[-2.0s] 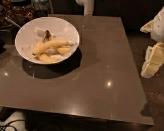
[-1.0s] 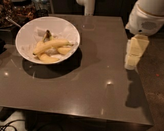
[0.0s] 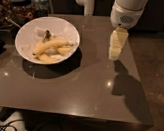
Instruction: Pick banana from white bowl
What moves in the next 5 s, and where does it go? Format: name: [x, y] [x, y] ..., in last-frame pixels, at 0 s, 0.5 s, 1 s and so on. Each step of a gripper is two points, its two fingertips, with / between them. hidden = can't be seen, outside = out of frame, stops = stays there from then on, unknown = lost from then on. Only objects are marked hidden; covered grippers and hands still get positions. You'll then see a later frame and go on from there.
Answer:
robot gripper: [113, 59]/[112, 52] [100, 54]/[99, 46] [87, 50]/[86, 43] [84, 48]/[83, 41] [76, 45]/[75, 38] [69, 43]/[69, 37] [64, 45]/[64, 38] [60, 47]/[59, 40] [58, 48]/[57, 40] [56, 49]/[55, 41] [55, 50]/[54, 42]

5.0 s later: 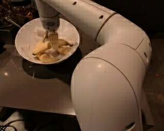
yellow banana: [52, 45] [52, 45] [52, 45] [52, 46] [53, 46] [55, 44] [58, 43] [55, 42] [53, 41] [51, 40] [52, 43]
robot gripper: [55, 50]/[54, 42] [55, 50]/[54, 42] [56, 49]/[54, 42] [56, 48]/[55, 42] [57, 47]/[55, 42] [59, 46]/[57, 40] [61, 45]/[59, 39] [58, 44]/[56, 38] [54, 43]/[53, 37] [52, 42]/[51, 36] [53, 45]/[52, 39]

